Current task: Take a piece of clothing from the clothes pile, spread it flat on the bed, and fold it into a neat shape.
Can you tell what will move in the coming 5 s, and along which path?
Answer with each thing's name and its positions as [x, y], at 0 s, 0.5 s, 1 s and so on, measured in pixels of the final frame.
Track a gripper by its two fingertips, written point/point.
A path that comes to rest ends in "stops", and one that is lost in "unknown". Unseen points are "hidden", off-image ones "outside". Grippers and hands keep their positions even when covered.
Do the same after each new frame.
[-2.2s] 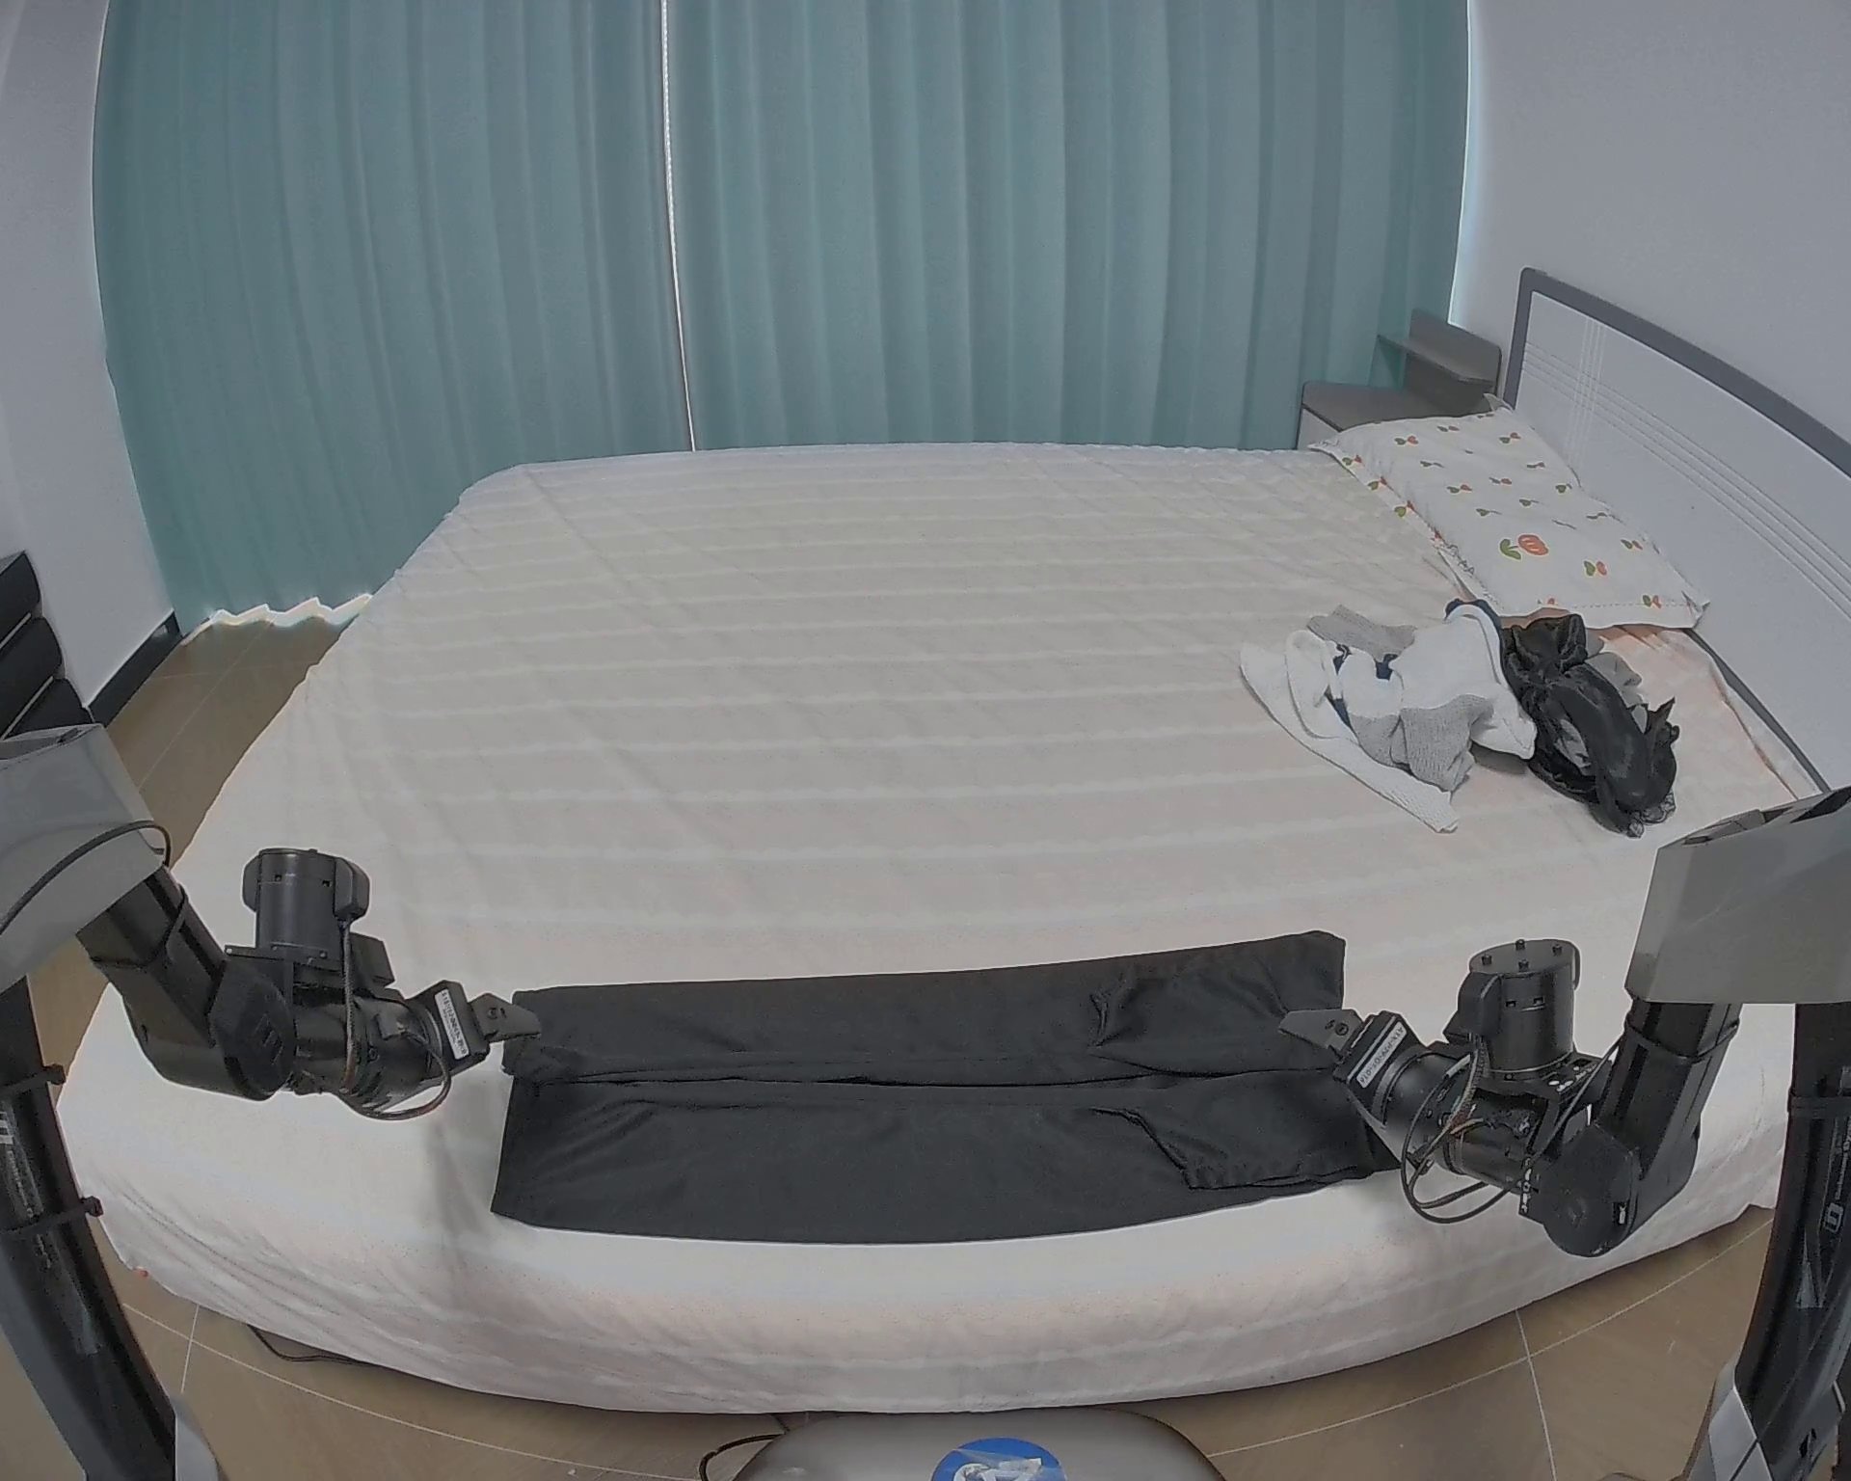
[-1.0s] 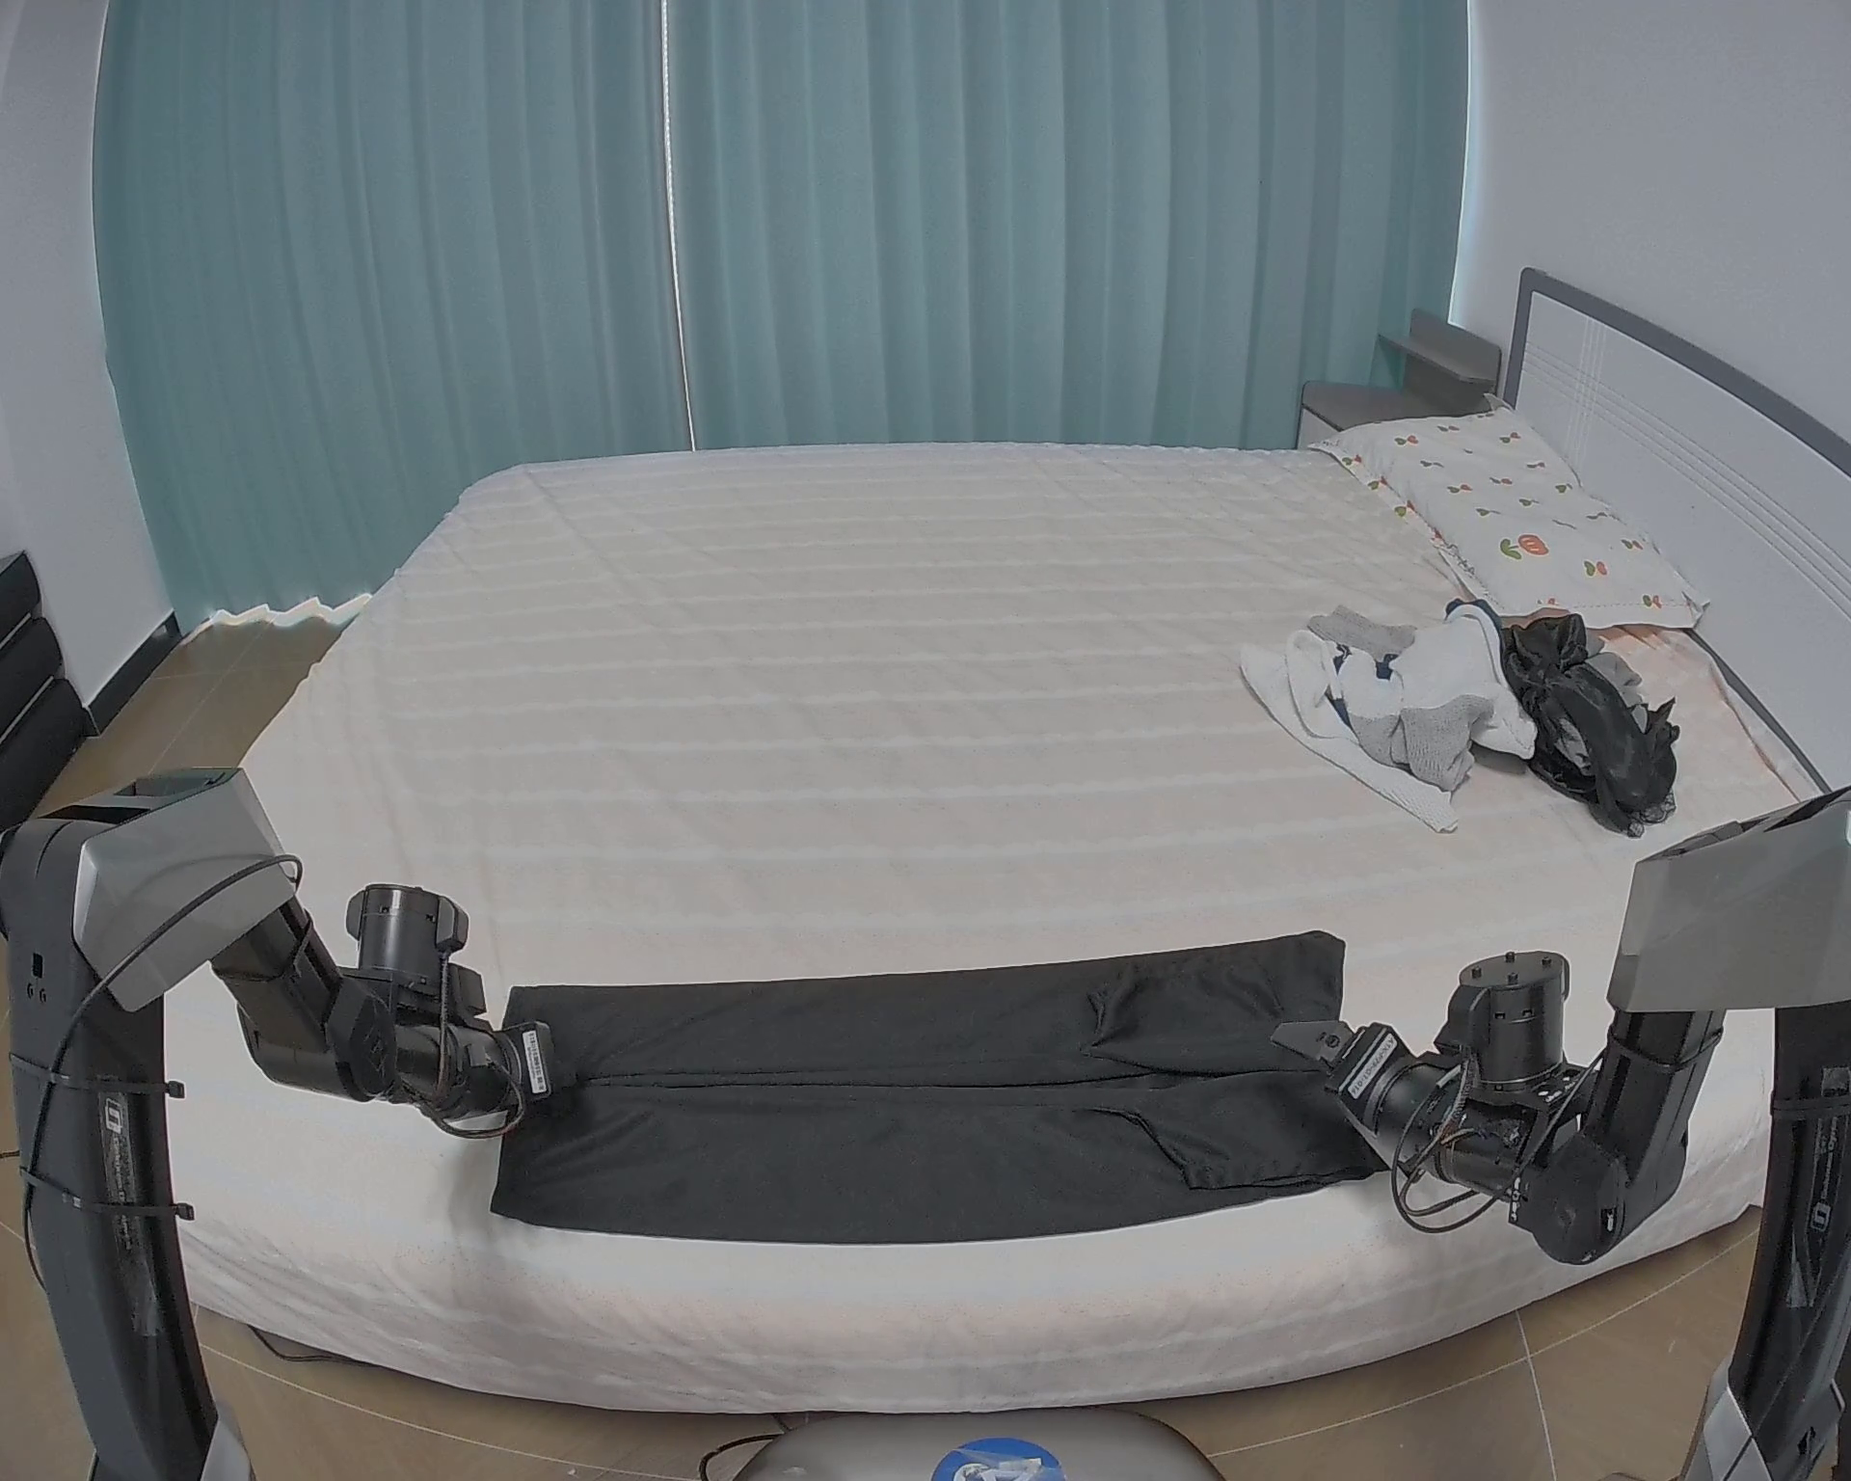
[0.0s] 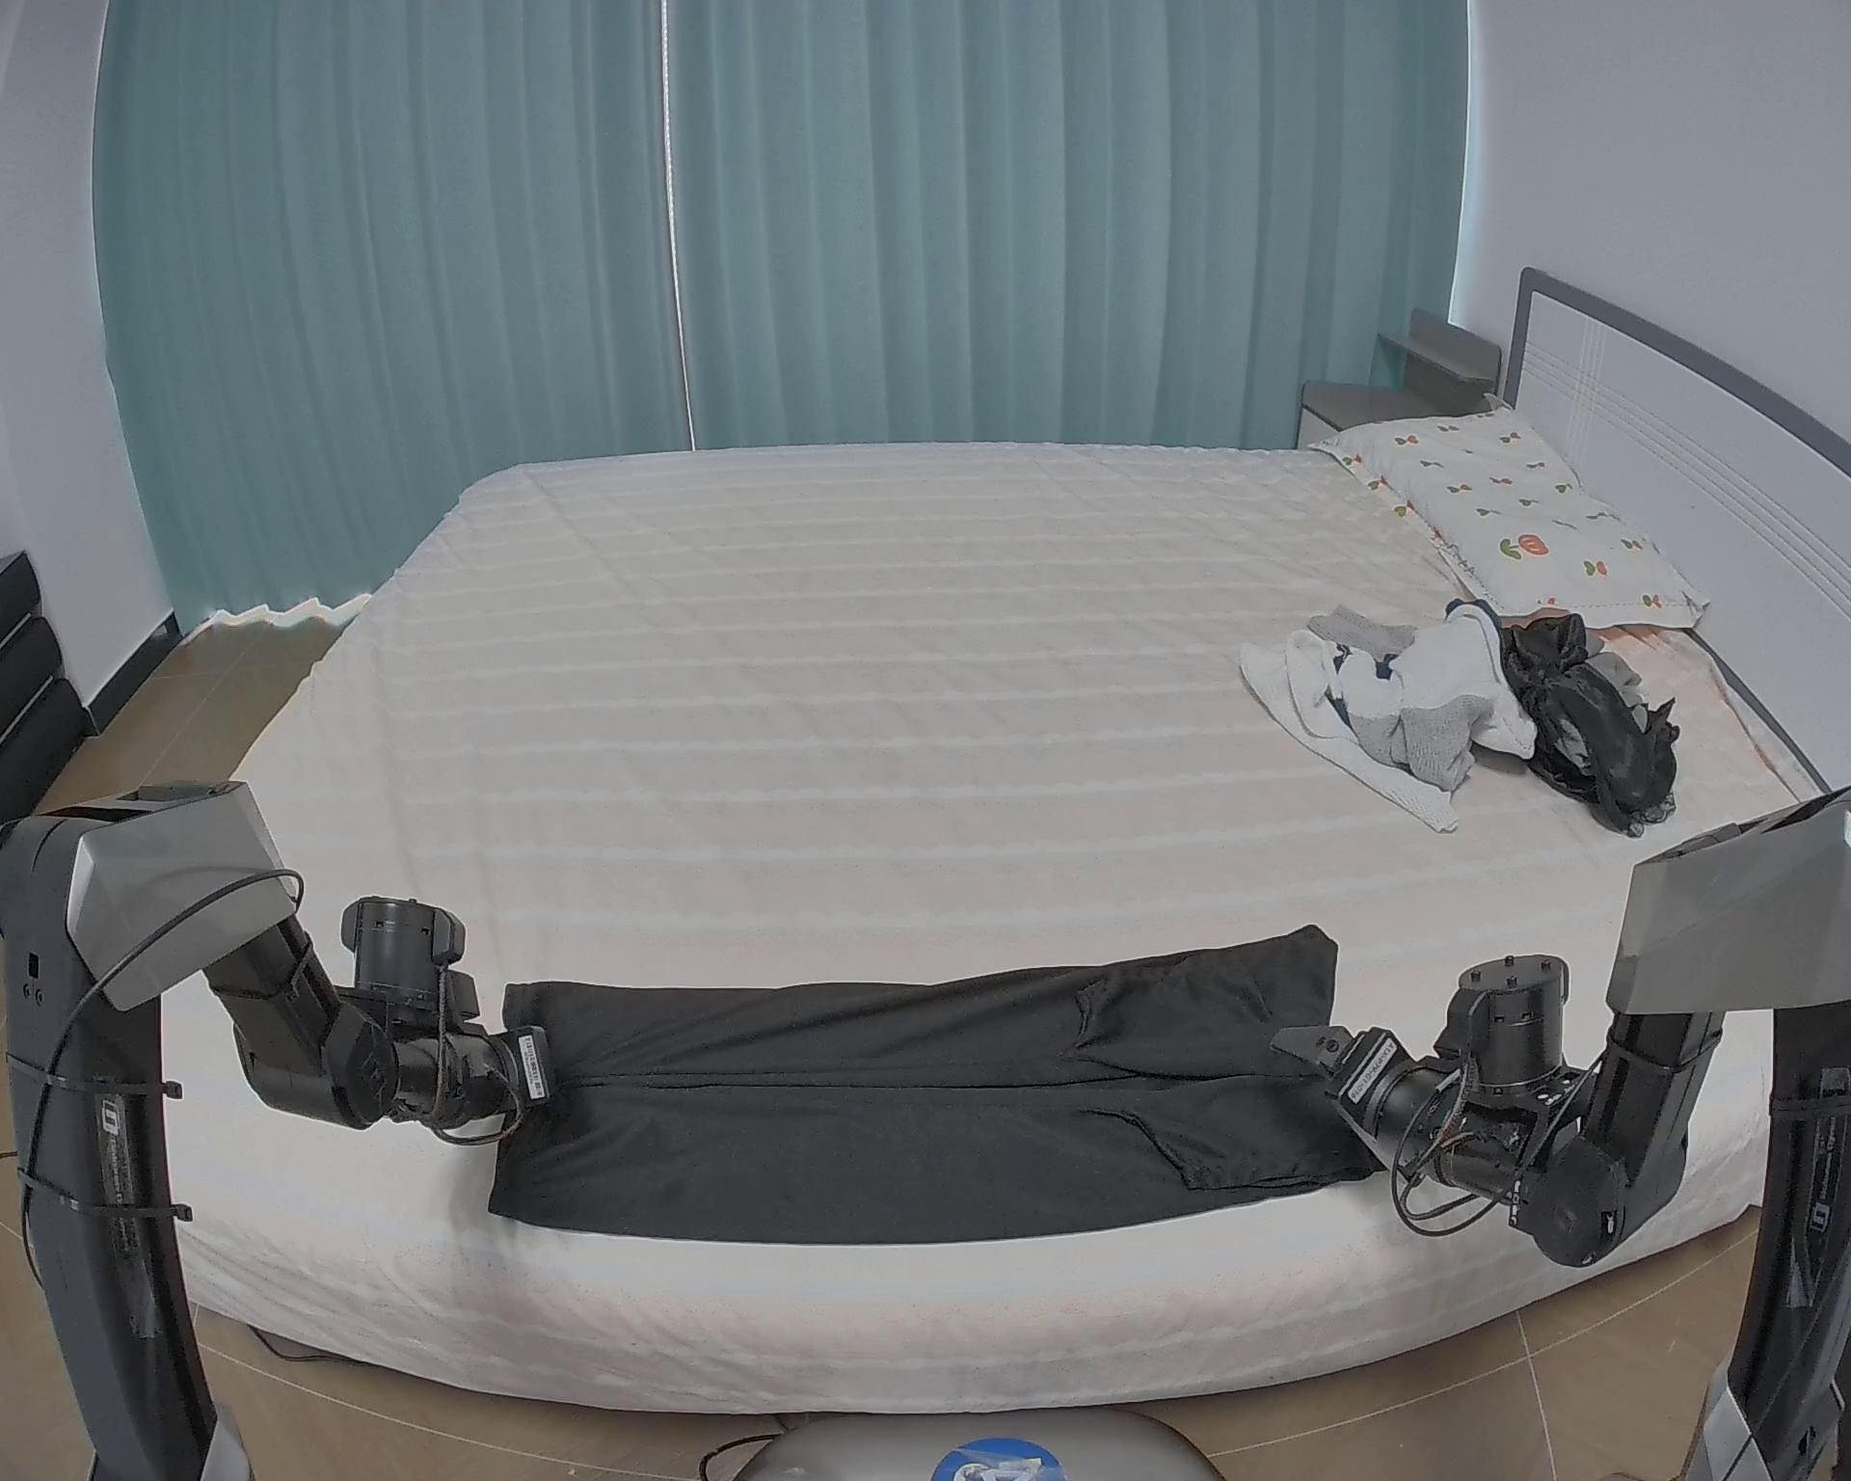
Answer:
black trousers: [928, 1102] [928, 1102] [928, 1102] [928, 1102] [927, 1101] [922, 1099] [919, 1094] [918, 1067] [920, 1053] [905, 1054] [863, 1059]
robot's left gripper: [541, 1080]/[551, 1077] [515, 1055]/[616, 1021] [511, 1054]/[615, 1026] [528, 1074]/[628, 1046] [566, 1067]/[573, 1065] [526, 1035]/[534, 1033] [529, 1036]/[536, 1034] [529, 1010]/[536, 1007] [566, 987]/[573, 984] [611, 989]/[619, 987] [655, 991]/[664, 988]

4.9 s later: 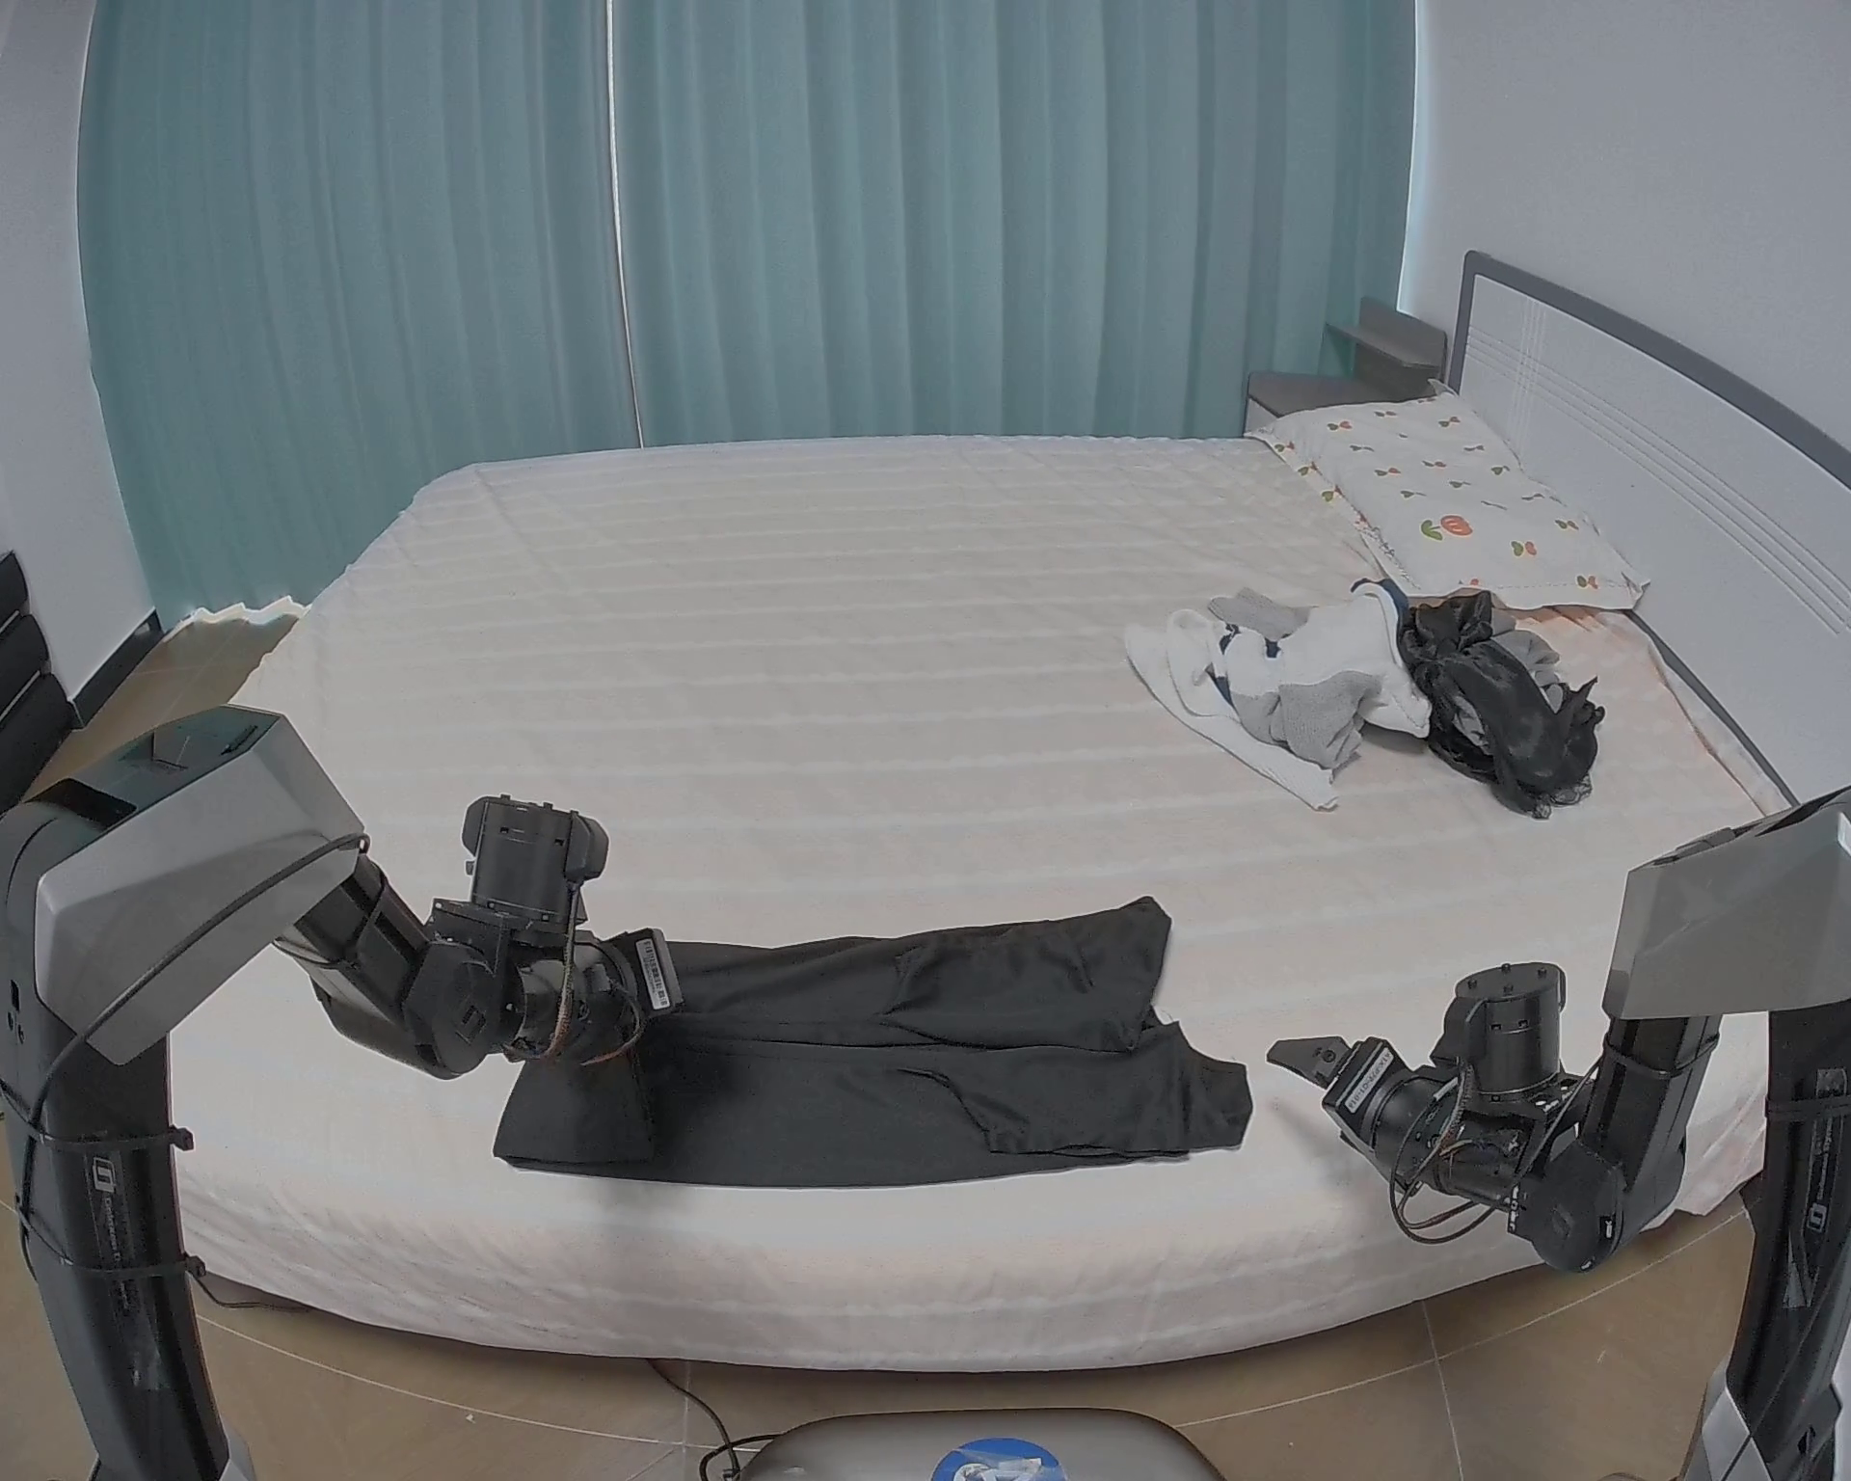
black trousers: [879, 1059] [797, 1061] [715, 1063] [665, 1066] [665, 1067] [694, 1069] [791, 1071] [919, 1074] [996, 1090] [1005, 1123] [1009, 1137]
robot's left gripper: [645, 986]/[654, 984] [708, 969]/[717, 967] [768, 942]/[777, 939] [758, 974]/[836, 947] [668, 950]/[773, 872] [545, 979]/[622, 880] [504, 995]/[568, 891] [490, 1010]/[549, 904] [490, 1008]/[547, 900] [500, 1012]/[559, 905] [512, 1020]/[574, 916]
robot's right gripper: [1280, 1044]/[1348, 1123] [1278, 1046]/[1347, 1125] [1277, 1048]/[1347, 1126] [1275, 1046]/[1343, 1123] [1275, 1055]/[1344, 1131] [1275, 1058]/[1343, 1134] [1263, 1046]/[1332, 1122] [1275, 1029]/[1342, 1106] [1267, 996]/[1337, 1072] [1133, 1020]/[1229, 1073] [1007, 1036]/[1121, 1078]

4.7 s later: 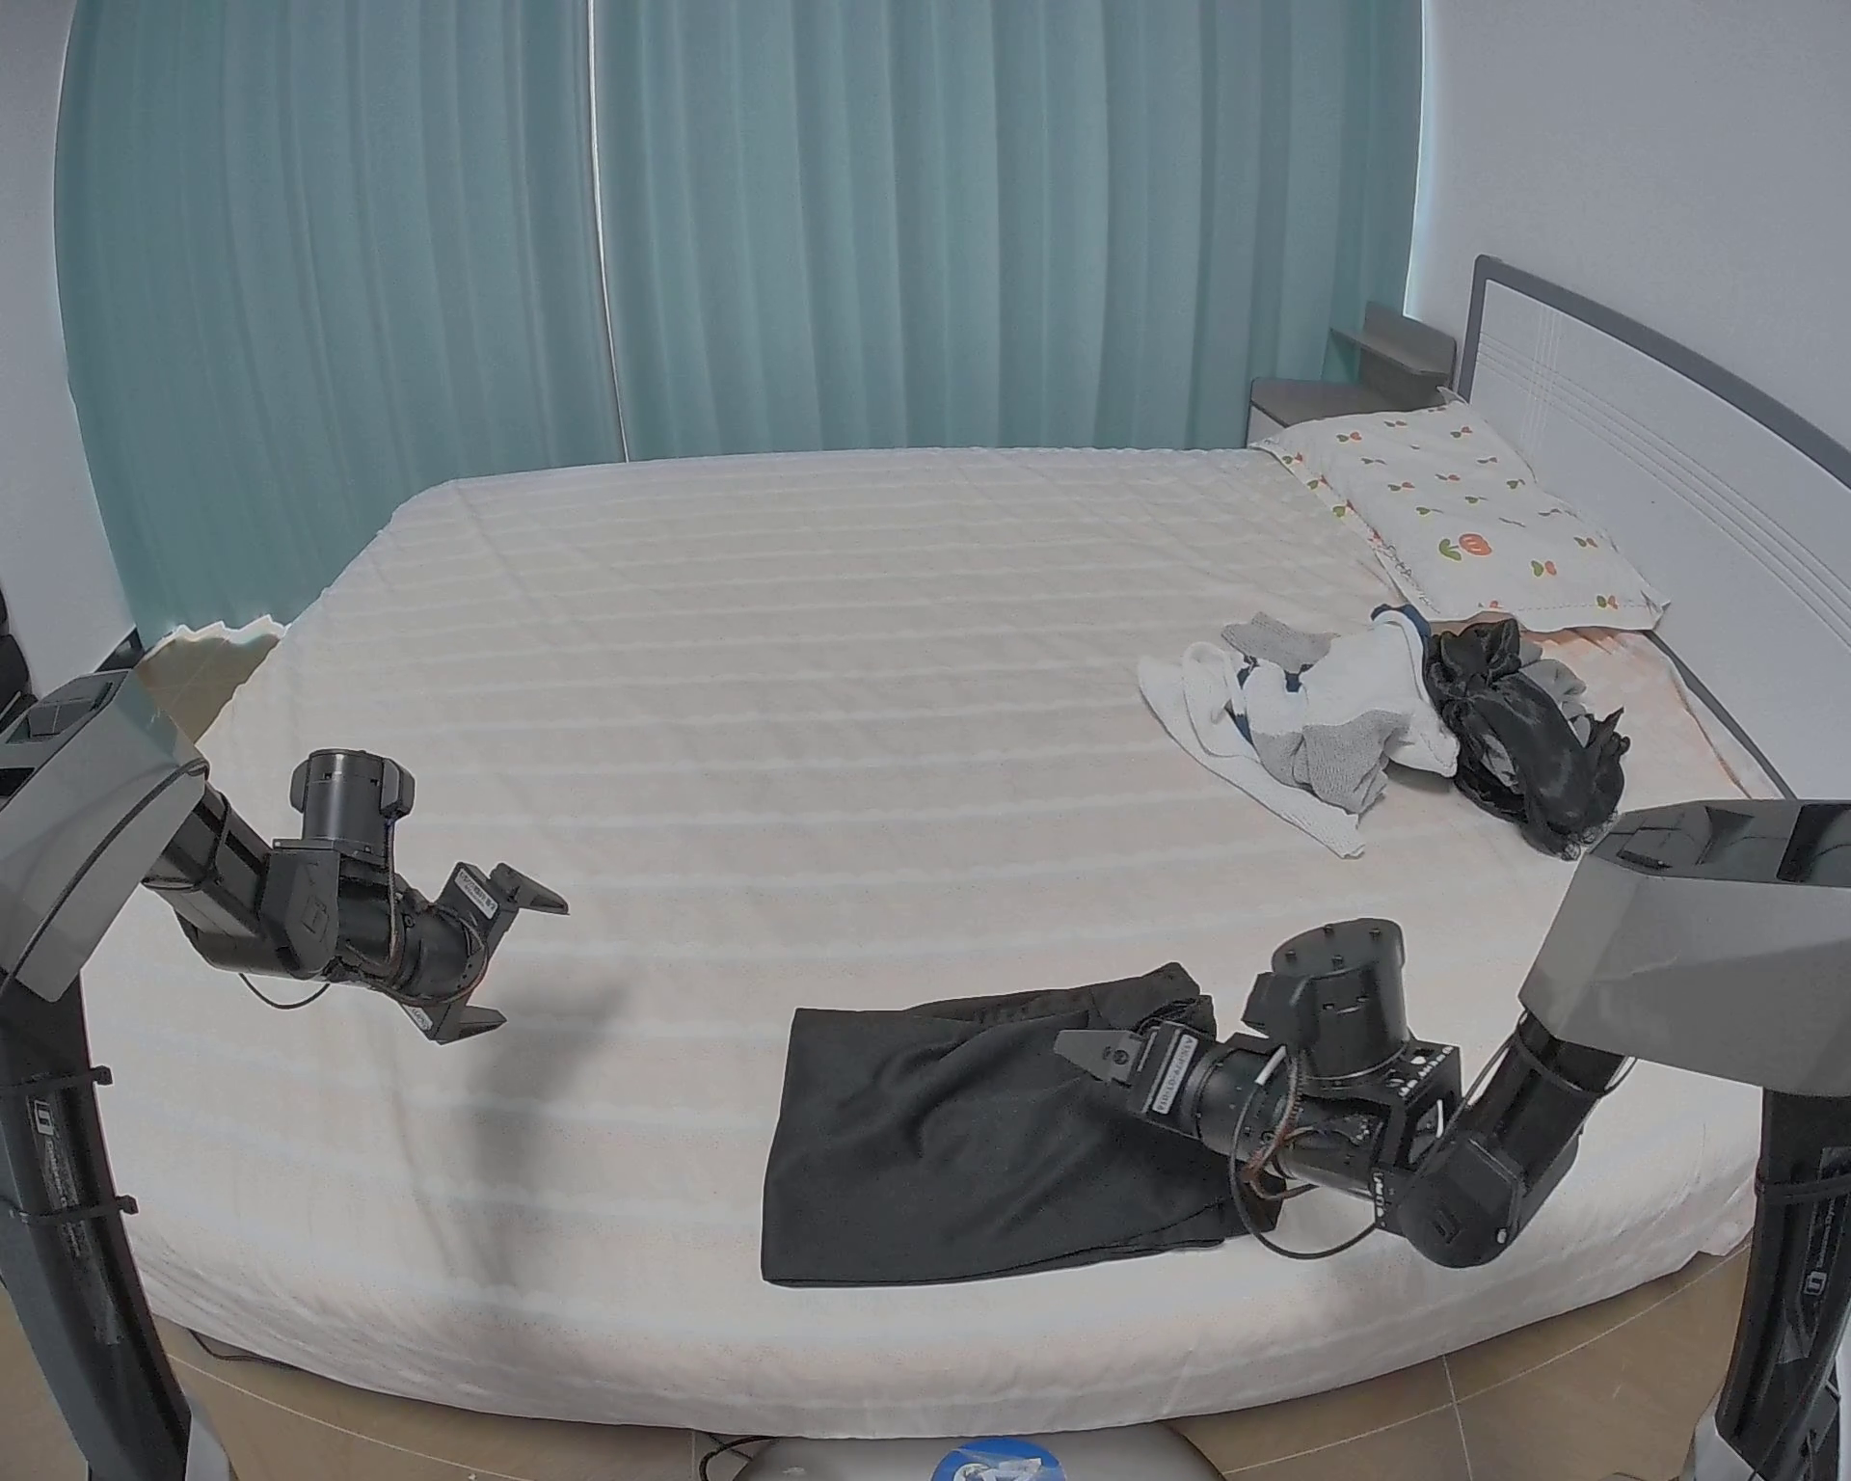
black trousers: [1009, 1137] [1009, 1137] [1009, 1137] [1009, 1137] [1016, 1133] [1021, 1131] [1021, 1131] [1021, 1131] [1021, 1131] [1032, 1131] [1047, 1134]
robot's right gripper: [1070, 1031]/[1177, 1077] [995, 1027]/[1109, 1070] [1095, 924]/[1191, 981] [1162, 918]/[1250, 981] [1196, 957]/[1201, 960] [1186, 939]/[1235, 978] [1199, 965]/[1281, 1021] [1181, 1106]/[1265, 1126] [1219, 1127]/[1230, 1129] [1264, 1134]/[1269, 1135] [1292, 1155]/[1297, 1156]

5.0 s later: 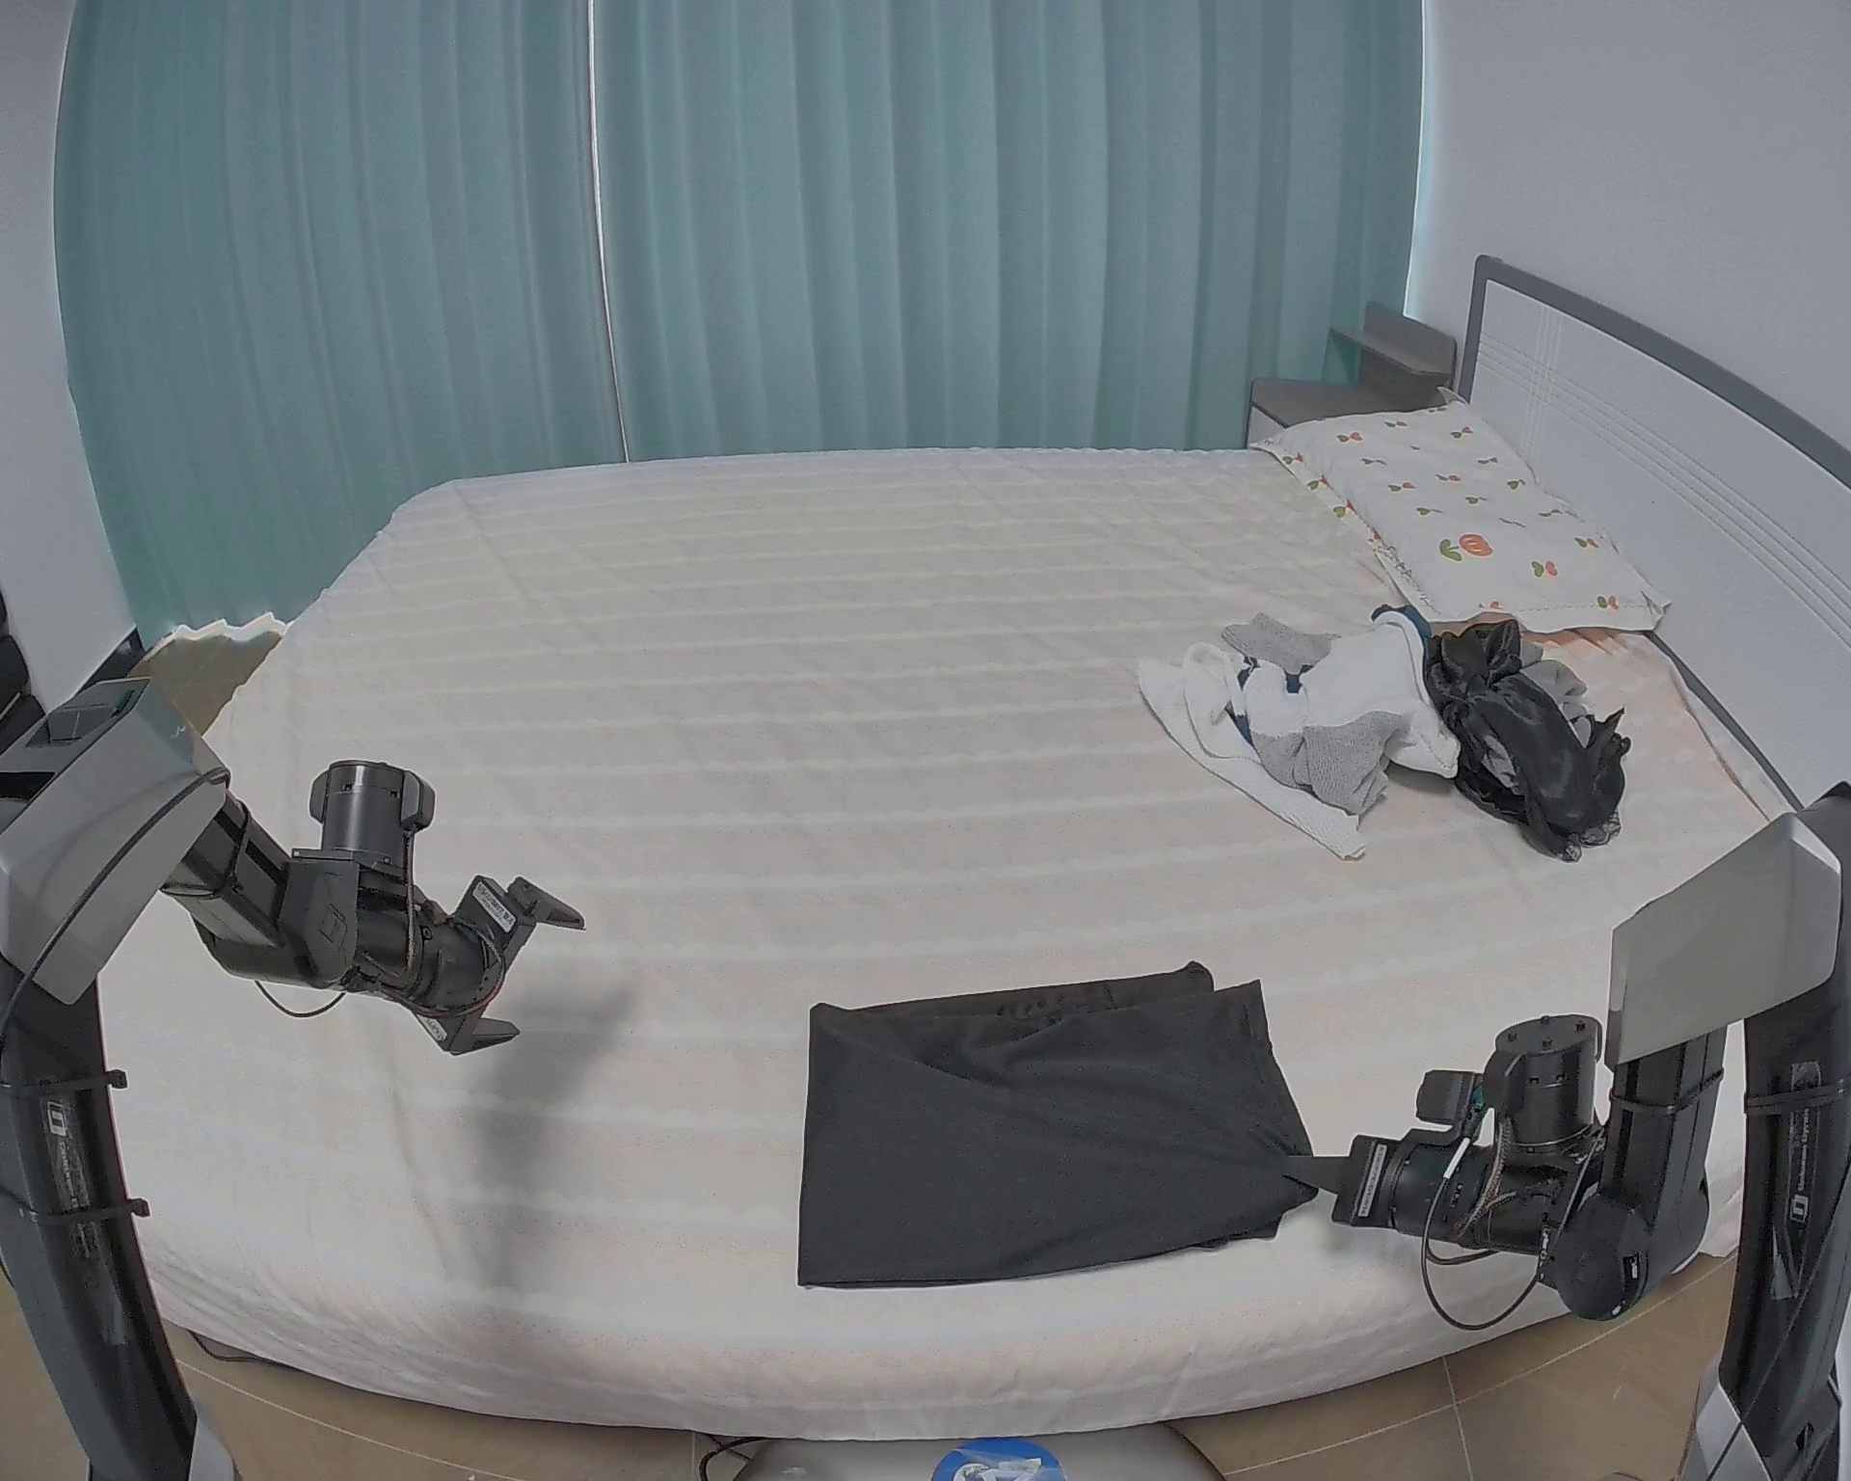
black trousers: [1047, 1134] [1047, 1134] [1047, 1134] [1047, 1131] [1047, 1128] [1047, 1128] [1042, 1103] [1039, 1084] [965, 1079] [896, 1083] [888, 1093]
robot's left gripper: [517, 1026]/[579, 923] [517, 1026]/[580, 923] [518, 1027]/[581, 925] [518, 1027]/[581, 925] [518, 1027]/[580, 925] [518, 1028]/[581, 926] [516, 1042]/[589, 951] [518, 1035]/[591, 943] [583, 1047]/[663, 959] [613, 1074]/[711, 1018] [646, 1099]/[750, 1054]
robot's right gripper: [1292, 1155]/[1297, 1156] [1252, 1077]/[1335, 1096] [1204, 953]/[1266, 995] [1236, 946]/[1240, 950] [1252, 949]/[1257, 955] [1238, 943]/[1300, 1009] [1260, 962]/[1319, 1028] stops

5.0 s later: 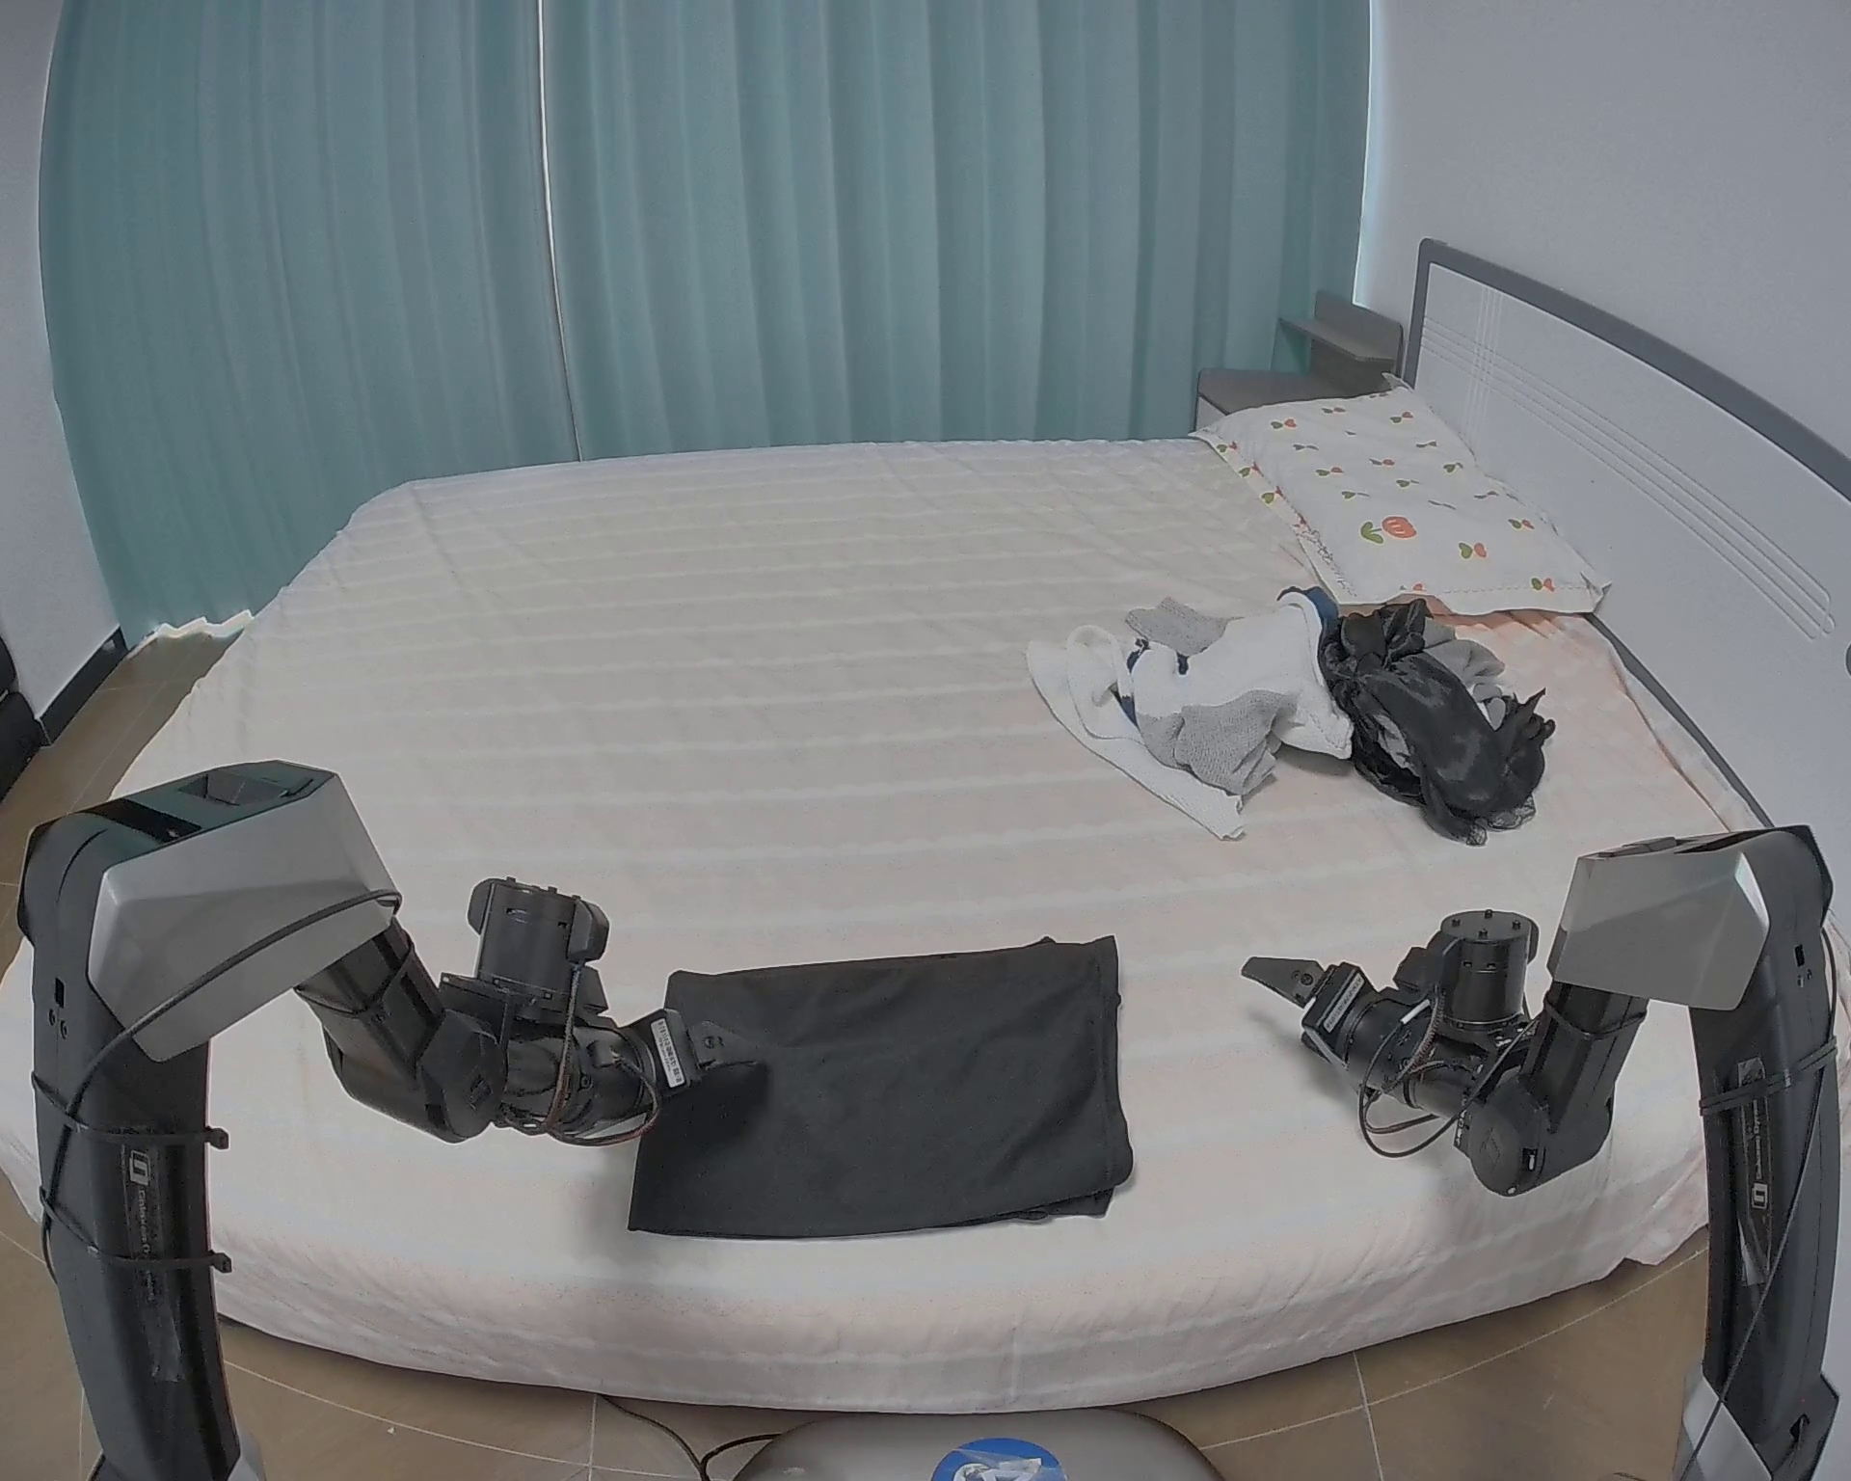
black trousers: [888, 1093] [888, 1093] [884, 1093] [879, 1093] [876, 1093] [883, 1098] [883, 1107] [874, 1115] [877, 1123] stops
robot's left gripper: [646, 1099]/[750, 1054] [652, 1111]/[758, 1069] [700, 1081]/[707, 1077] [687, 1082]/[696, 1077] [683, 1083]/[691, 1079] [678, 1085]/[686, 1081] [667, 1082]/[676, 1077] [656, 1085]/[664, 1080] [653, 1093]/[661, 1088] [610, 1126]/[702, 1071] [622, 1008]/[709, 942]

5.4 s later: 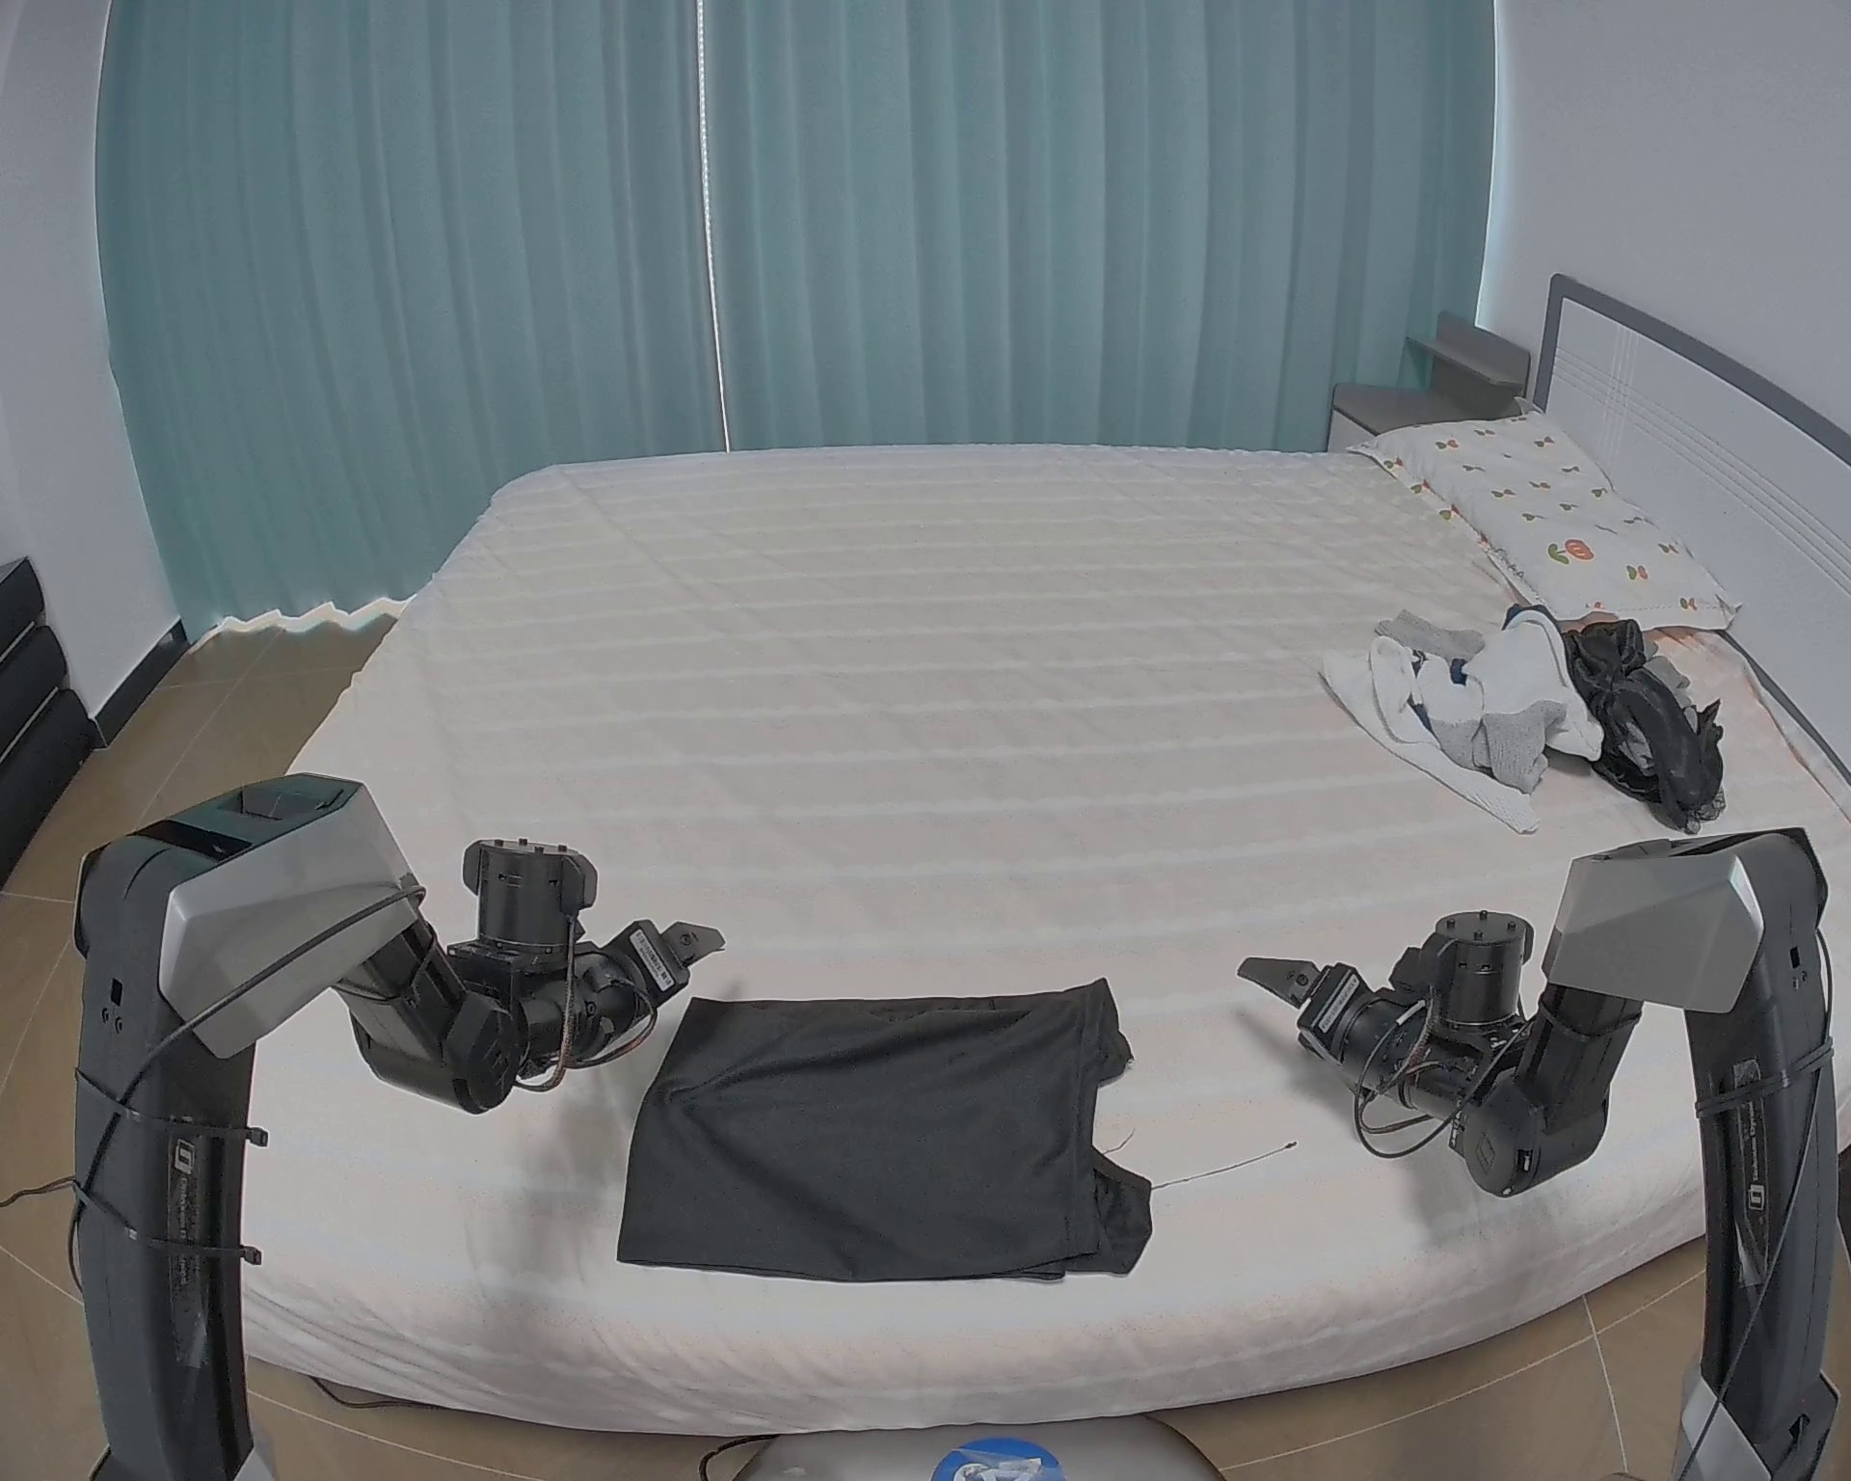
black trousers: [882, 1137] [882, 1137] [923, 1134] [959, 1141] [980, 1145] [980, 1143] [980, 1140] [971, 1135] [957, 1128] [953, 1122] [945, 1114]
robot's left gripper: [633, 1007]/[719, 941] [613, 1018]/[699, 948] [599, 1022]/[685, 951] [685, 984]/[774, 917] [722, 1009]/[814, 950] [753, 1036]/[853, 988] [794, 1020]/[806, 1015] [761, 980]/[767, 977] [751, 996]/[757, 992] [749, 989]/[755, 985] [724, 982]/[730, 978]
robot's right gripper: [1249, 959]/[1305, 1026] [1247, 961]/[1304, 1027] [1247, 962]/[1304, 1027] [1226, 964]/[1284, 1028] [1222, 966]/[1280, 1030] [1221, 966]/[1280, 1030] [1222, 968]/[1281, 1032] [1189, 984]/[1248, 1042] [1139, 978]/[1205, 1037] [1161, 984]/[1165, 988] [1179, 964]/[1183, 968]

